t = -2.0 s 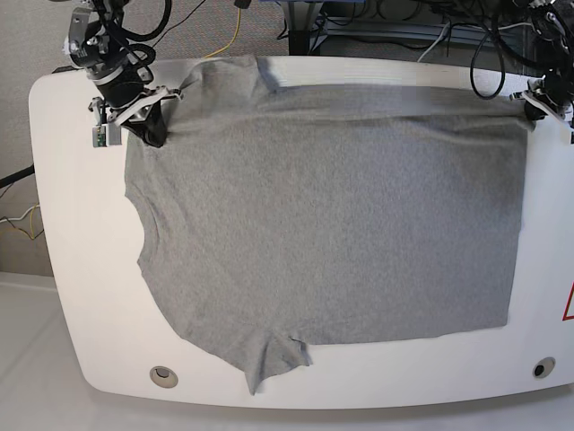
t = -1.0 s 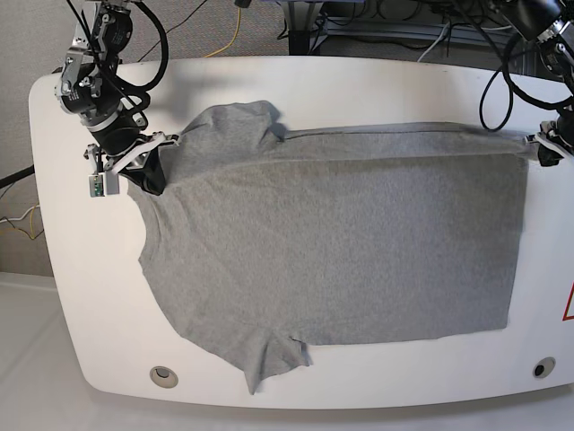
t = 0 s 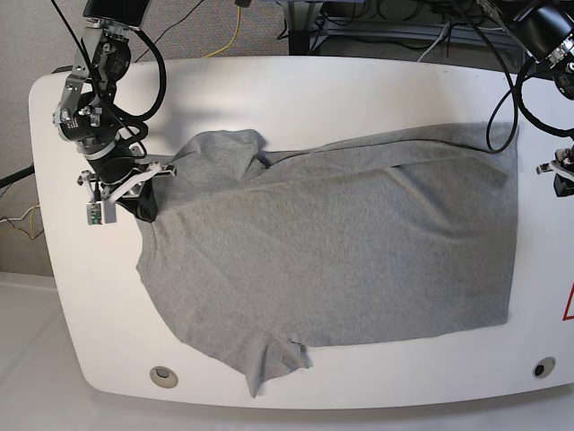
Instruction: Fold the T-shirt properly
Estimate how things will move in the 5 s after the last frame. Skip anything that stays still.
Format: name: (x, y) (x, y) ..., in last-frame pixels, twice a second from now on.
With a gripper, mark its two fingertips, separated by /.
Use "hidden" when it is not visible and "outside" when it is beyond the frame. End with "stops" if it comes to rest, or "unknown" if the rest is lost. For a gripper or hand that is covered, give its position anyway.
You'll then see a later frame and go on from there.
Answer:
robot's left gripper: (564, 195)/(563, 196) (543, 171)/(542, 172) (544, 169)/(542, 169) (542, 161)/(541, 161) (542, 157)/(541, 157) (536, 149)/(534, 149) stops
robot's right gripper: (154, 219)/(153, 219) (160, 212)/(159, 212) (159, 215)/(159, 215) (170, 215)/(147, 215) (171, 196)/(144, 198) (175, 171)/(148, 173) (187, 151)/(161, 152) (202, 143)/(176, 143) (205, 149)/(180, 149) (211, 150)/(191, 150) (201, 154)/(200, 154)

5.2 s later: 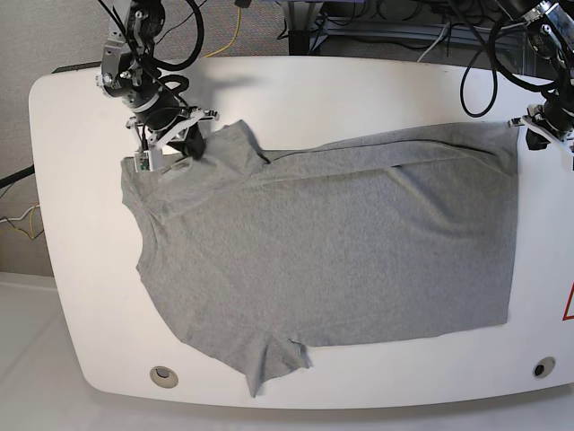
robot's left gripper: (537, 150)/(535, 150) (537, 150)/(535, 150) (537, 150)/(535, 150) (537, 150)/(535, 150) (537, 150)/(535, 150) (537, 150)/(535, 150) (537, 150)/(535, 150) (546, 153)/(545, 153) (559, 146)/(557, 146) (529, 142)/(523, 141) (526, 150)/(521, 150)
robot's right gripper: (200, 158)/(199, 158) (199, 201)/(198, 201) (230, 226)/(228, 226) (255, 244)/(254, 244) (247, 259)/(245, 259) (246, 255)/(230, 256) (247, 252)/(212, 256) (195, 235)/(160, 239) (161, 215)/(127, 217) (166, 209)/(131, 212) (159, 209)/(125, 212)

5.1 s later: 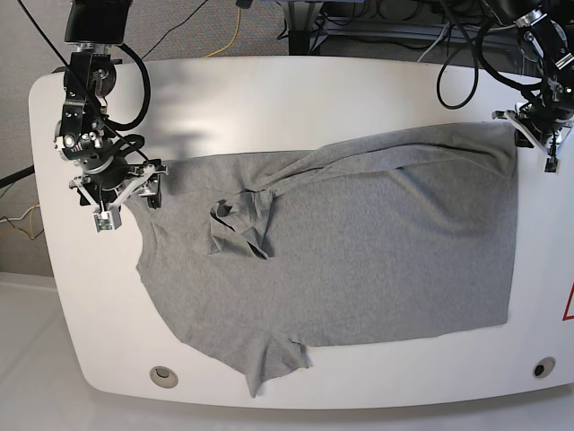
grey T-shirt: (327, 248) (327, 248) (327, 248) (328, 248) (328, 248) (328, 248) (328, 248) (328, 246) (327, 244) (330, 236) (330, 228)
robot's left gripper: (525, 148)/(520, 147) (518, 144)/(513, 144) (514, 148)/(509, 148) (505, 150)/(500, 149) (498, 149)/(496, 149) (498, 149)/(496, 149) (497, 147)/(496, 147) (497, 138)/(496, 138) (499, 136)/(497, 136) (518, 129)/(516, 129) (531, 123)/(530, 123)
robot's right gripper: (157, 207)/(122, 210) (155, 197)/(122, 197) (148, 192)/(117, 192) (156, 188)/(125, 189) (154, 190)/(151, 190) (156, 190)/(153, 190) (155, 188)/(152, 188) (156, 179)/(153, 179) (158, 171)/(155, 171) (151, 159)/(148, 159) (151, 149)/(148, 149)

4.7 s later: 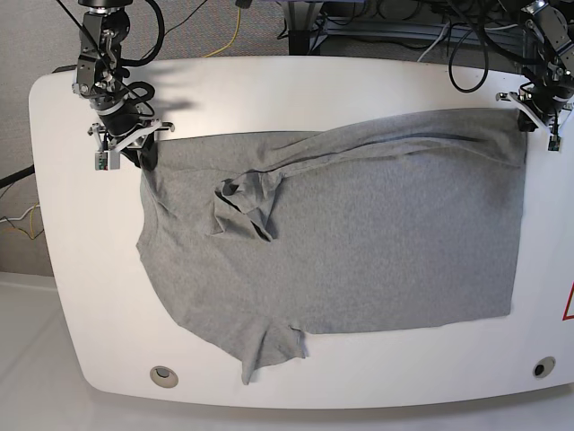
grey T-shirt: (331, 233) (329, 225) (325, 219) (323, 216) (321, 212) (316, 210) (311, 209) stops
robot's left gripper: (529, 124)/(527, 124) (531, 123)/(530, 123) (530, 124)/(529, 123) (520, 126)/(519, 126) (519, 128)/(517, 127) (516, 128)/(514, 128) (507, 131)/(506, 131) (500, 124)/(498, 123) (496, 119)/(495, 118) (494, 114)/(492, 114) (492, 109)/(491, 109)
robot's right gripper: (151, 156)/(148, 156) (150, 142)/(147, 142) (148, 126)/(146, 126) (151, 119)/(148, 119) (151, 108)/(149, 108) (141, 100)/(139, 100) (138, 107)/(136, 106) (136, 113)/(133, 113) stops

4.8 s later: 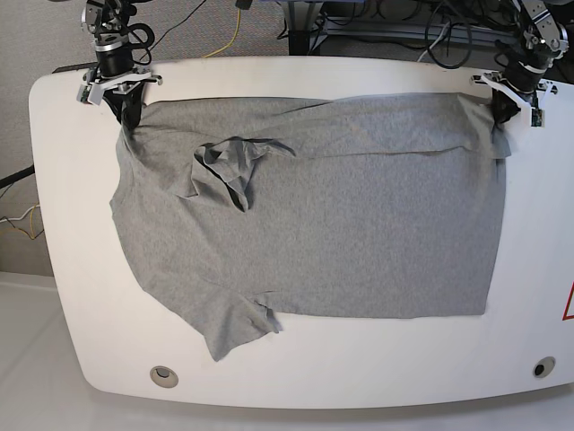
grey T-shirt: (308, 210) (308, 210) (308, 209) (309, 208) (309, 208) (309, 204) (306, 200) stops
robot's left gripper: (492, 110)/(491, 110) (496, 107)/(494, 107) (503, 107)/(502, 107) (506, 116)/(504, 115) (515, 120)/(504, 118) (523, 111)/(512, 108) (529, 125)/(517, 122) (530, 128)/(518, 125) (549, 155)/(537, 152) outside/(556, 189) (554, 227)/(513, 215)
robot's right gripper: (136, 116)/(133, 115) (136, 116)/(133, 115) (136, 116)/(133, 115) (137, 117)/(134, 117) (141, 121)/(128, 119) (128, 114)/(113, 112) (115, 113)/(99, 112) (112, 133)/(95, 131) (107, 162)/(90, 161) (105, 220)/(66, 215) (134, 251)/(97, 250)

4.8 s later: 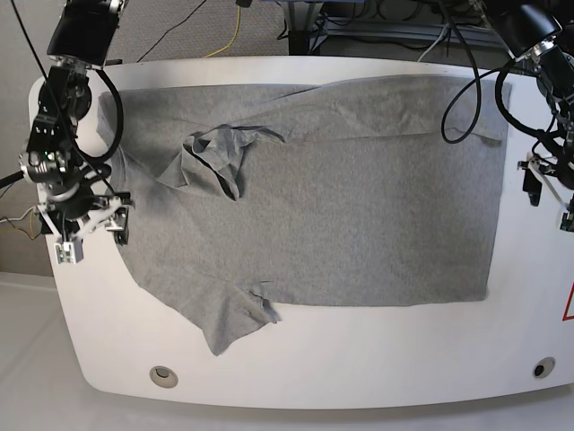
robot's left gripper: (572, 218)/(534, 209) (541, 241)/(502, 229) (532, 262)/(495, 252) (531, 292)/(495, 285) (515, 290)/(481, 287) (514, 276)/(481, 279) (529, 268)/(497, 274) (501, 271)/(468, 276) (487, 273)/(456, 278) (497, 271)/(465, 276) (521, 284)/(489, 291)
robot's right gripper: (124, 245)/(86, 244) (140, 268)/(103, 269) (146, 271)/(110, 273) (147, 266)/(112, 269) (143, 249)/(108, 251) (135, 248)/(100, 251) (136, 245)/(101, 248) (136, 243)/(101, 246) (126, 243)/(91, 246) (122, 261)/(87, 263) (123, 276)/(88, 277)

